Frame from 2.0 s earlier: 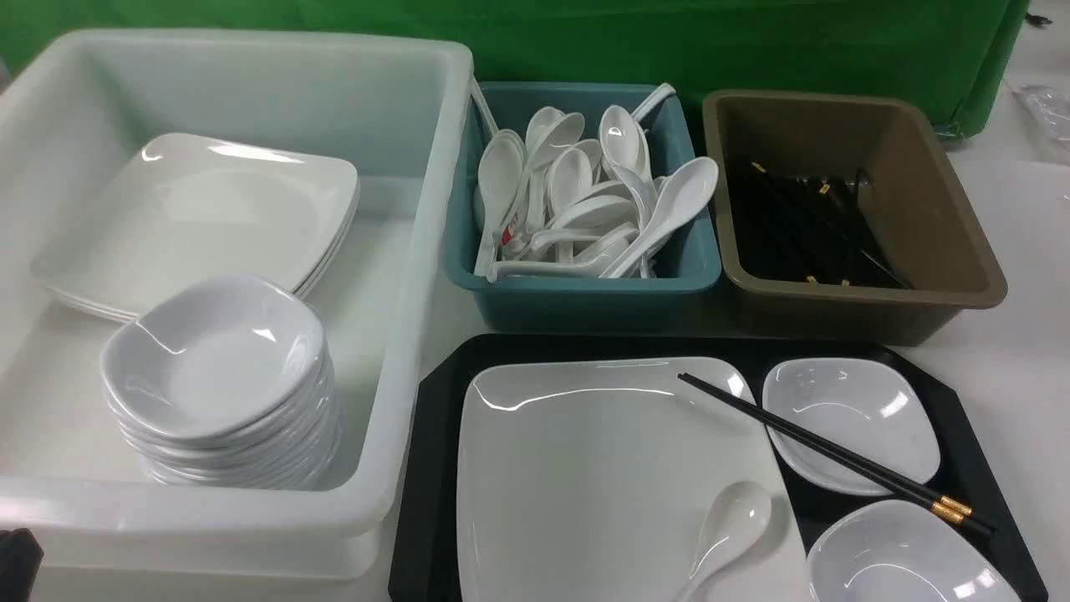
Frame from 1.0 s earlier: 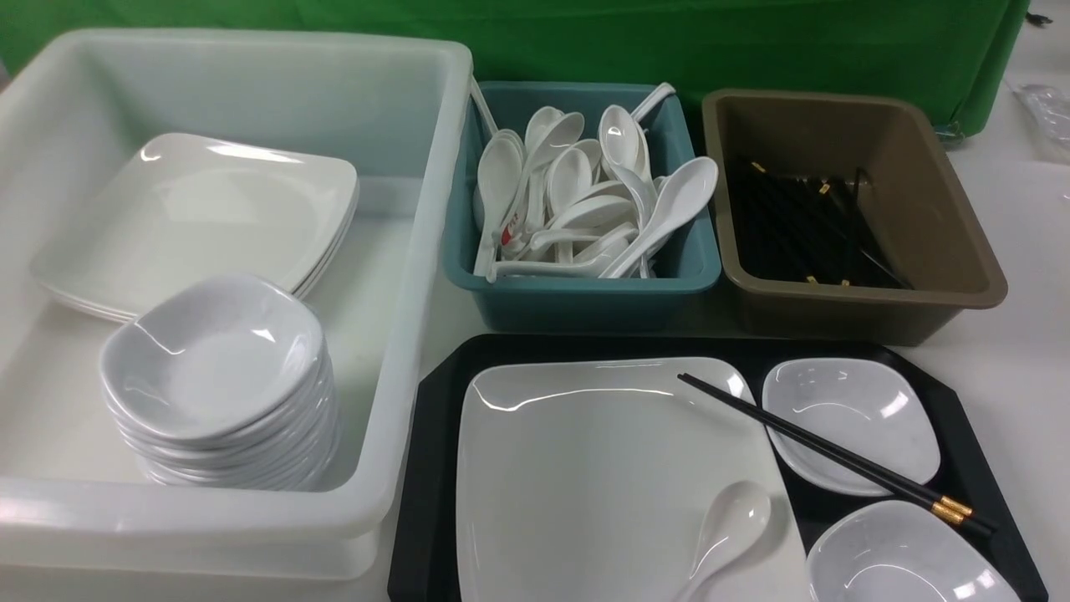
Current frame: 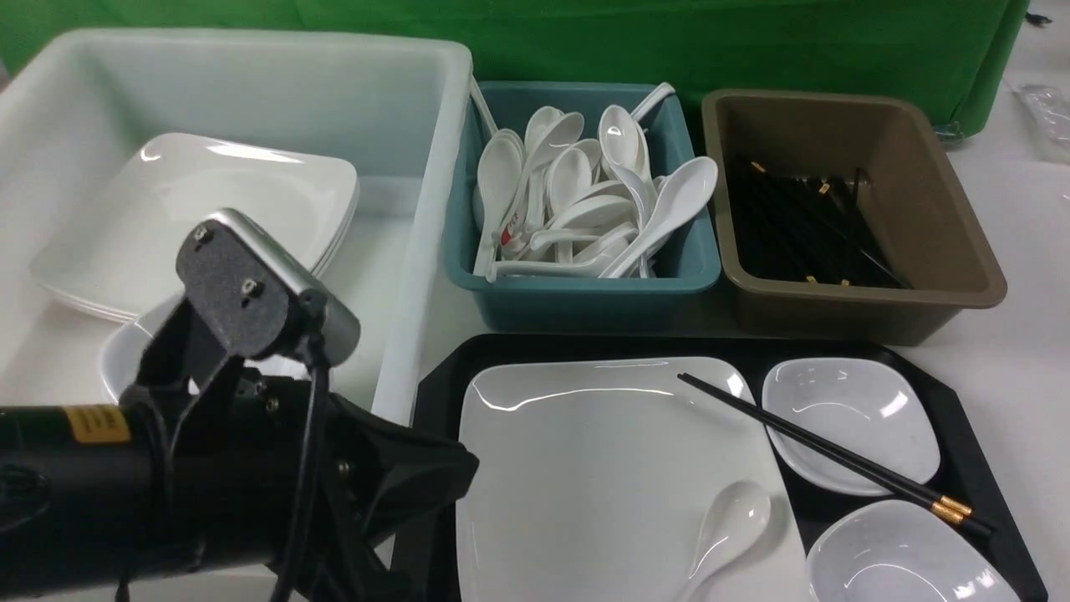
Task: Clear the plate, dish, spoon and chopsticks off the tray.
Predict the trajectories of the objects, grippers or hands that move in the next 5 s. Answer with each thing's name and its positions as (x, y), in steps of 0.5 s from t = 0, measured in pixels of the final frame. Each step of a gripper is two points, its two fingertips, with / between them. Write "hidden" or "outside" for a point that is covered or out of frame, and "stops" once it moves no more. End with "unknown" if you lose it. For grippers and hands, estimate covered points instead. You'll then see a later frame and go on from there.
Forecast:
black chopsticks with gold bands: (838, 455) (838, 455) (838, 455) (838, 455) (841, 440) (859, 433) (873, 129) (809, 217) stops
robot's left gripper: (454, 467)/(455, 469) (410, 444)/(412, 447) (407, 463)/(409, 467) (401, 498)/(403, 502) (400, 498)/(402, 501) (398, 476)/(400, 480) (340, 265)/(343, 268) (349, 284)/(352, 287) (372, 363)/(374, 366) (373, 364)/(376, 368) (376, 372)/(378, 375)
robot's right gripper: outside outside (927, 454)/(954, 435) (836, 456)/(870, 430) (826, 461)/(856, 436) (851, 457)/(858, 446) (848, 150)/(863, 144) (813, 142)/(872, 140) (908, 458)/(935, 443) outside outside

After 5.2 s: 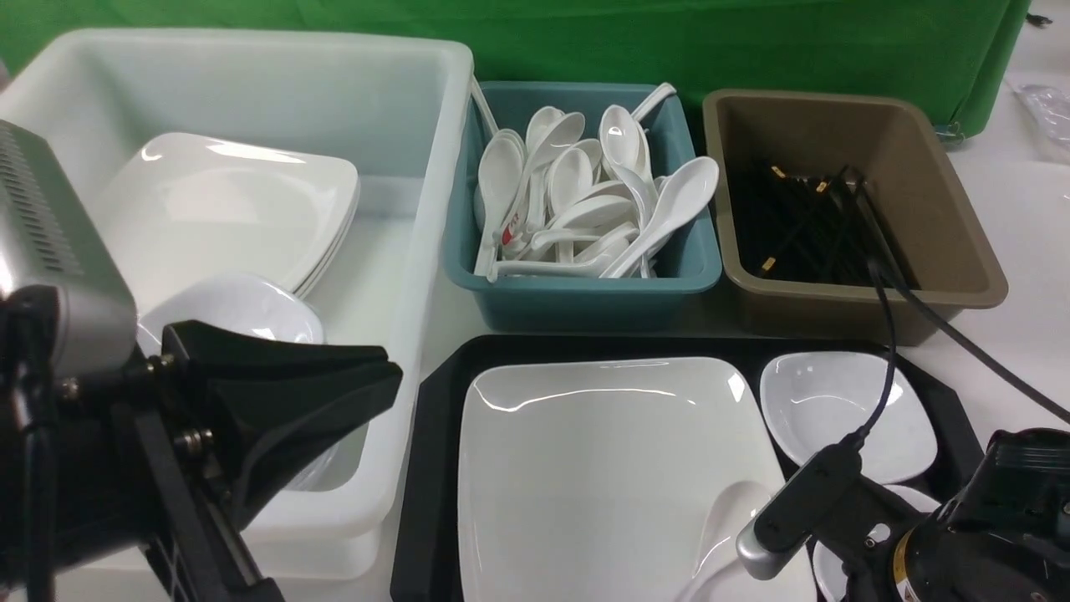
small white dish: (909, 560) (896, 494) (586, 284) (205, 277) (211, 323) (214, 351) stops
small white dish: (849, 416) (849, 416) (849, 416) hidden hidden (850, 416) (851, 415) (853, 414) (818, 366) (719, 259) (201, 271)
robot's left gripper: (377, 376)/(379, 379) (377, 377)/(379, 380) (26, 443)/(30, 446) outside outside (67, 498)/(70, 501) (118, 454)/(121, 457) (134, 467)/(137, 470) (139, 471)/(141, 475) (75, 451)/(78, 454) outside
robot's right gripper: outside (900, 539)/(907, 533) (481, 316)/(487, 306) (144, 340)/(149, 330) (187, 399)/(225, 323) (565, 197)/(589, 159) (860, 503)/(894, 443) (822, 500)/(843, 447) (837, 459)/(842, 446) (664, 329)/(670, 320) (148, 324)/(154, 314)

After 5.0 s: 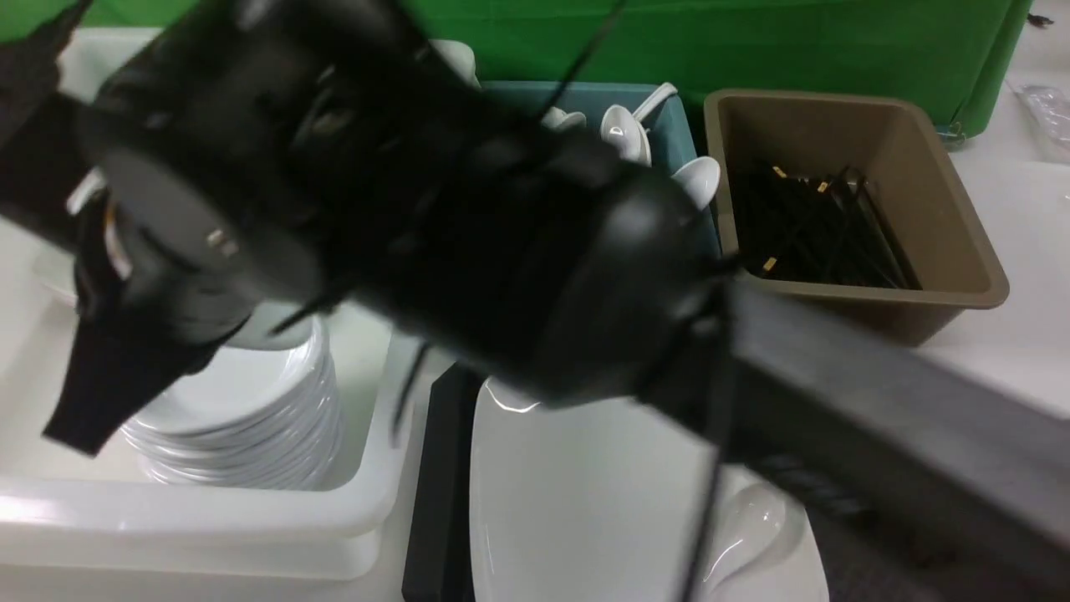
small white dish: (201, 271) (204, 299) (208, 326) (211, 343) stops
white soup spoon: (736, 548) (736, 548) (736, 548) (736, 548) (736, 548) (736, 548) (710, 444) (645, 217) (582, 109) (535, 167) hidden
robot's left gripper: outside outside (72, 454)/(75, 456) (468, 521)/(470, 523) (664, 592)/outside (655, 586)/outside outside (673, 321)/(682, 329) (544, 113)/(555, 118) (495, 99)/(550, 120) (551, 537)/(551, 543)
robot's right gripper: (148, 324)/(154, 314) (185, 403)/(219, 327) (342, 221)/(358, 199) (977, 498)/(992, 484) outside outside outside outside outside outside outside

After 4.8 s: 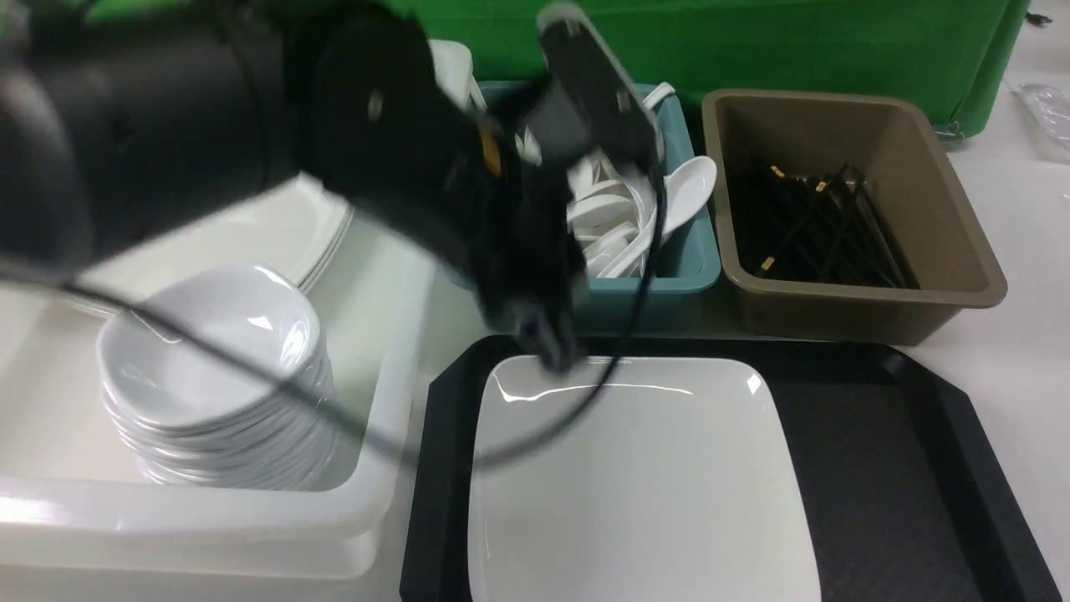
large white square plate: (639, 493) (639, 493) (639, 493) (640, 492) (643, 490) (634, 471) (648, 472) (659, 492) (670, 438) (644, 226) (251, 125)
robot's left gripper: (562, 281)/(564, 285) (525, 576)/outside (522, 575)/outside (524, 581)/outside (529, 580)/outside (543, 570)/outside (582, 561)/(580, 566) (565, 549)/(564, 554) (554, 514)/(553, 520) (523, 296)/(524, 304) (223, 176)/(225, 181)

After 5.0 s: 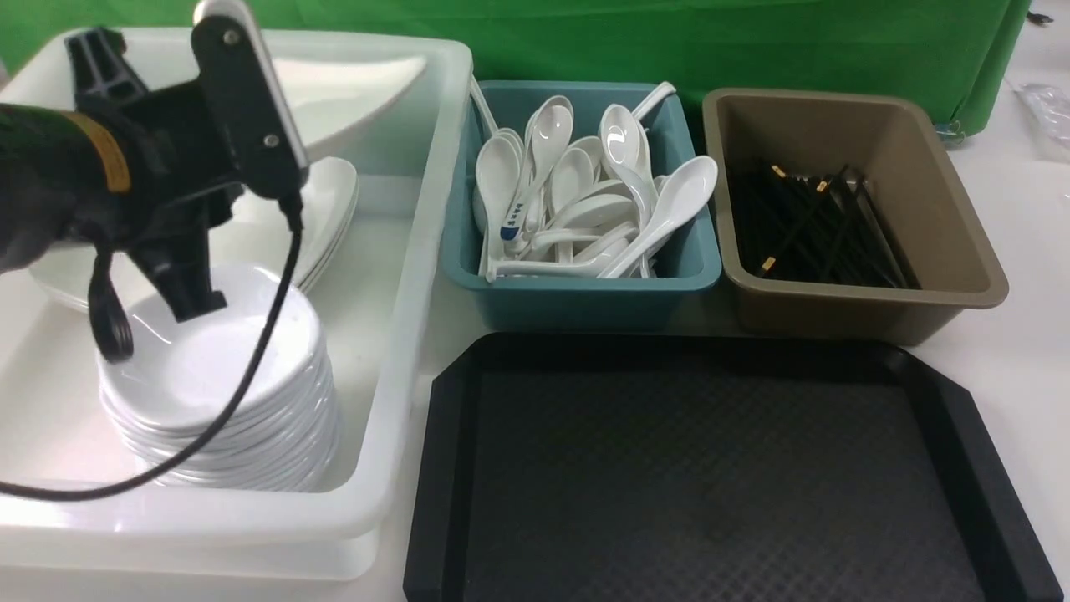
large white square plate: (251, 125) (201, 192) (198, 214) (200, 225) (194, 219) stops
robot's left gripper: (223, 176)/(225, 181) (202, 211)/(204, 216) (203, 200)/(221, 247) (184, 130)/(247, 196) (165, 171)/(167, 172) (114, 343)/(116, 344) (134, 397)/(135, 398) (133, 397)/(136, 399) (133, 397)/(136, 399) (128, 403)/(130, 405) (123, 406)/(126, 408)

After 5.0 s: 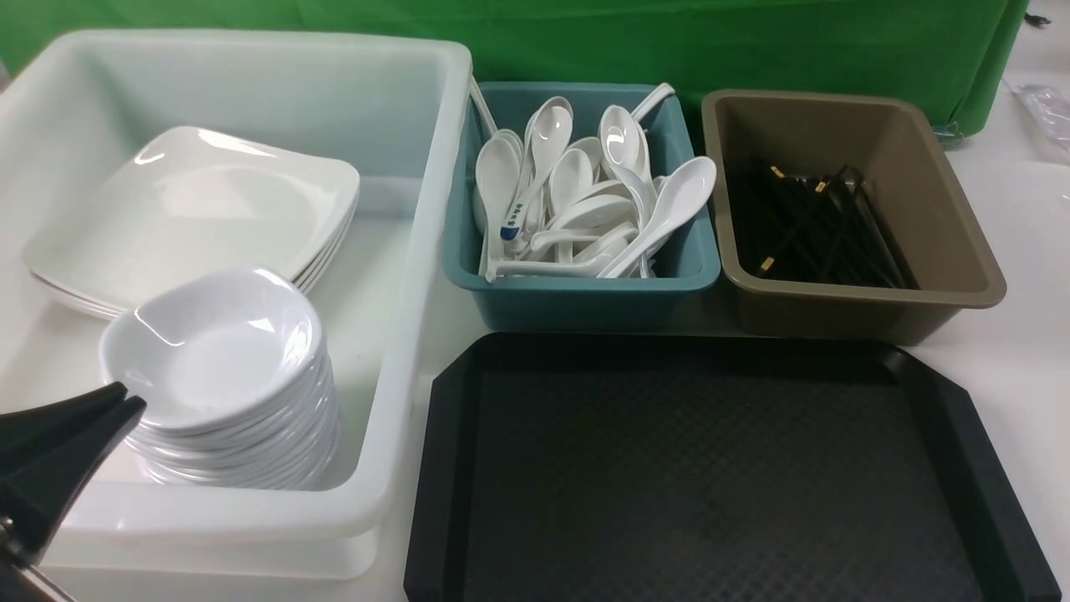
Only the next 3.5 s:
robot's left gripper: (123, 406)/(126, 408) (123, 406)/(126, 408) (94, 389)/(97, 391) outside (3, 551)/(7, 550) stops

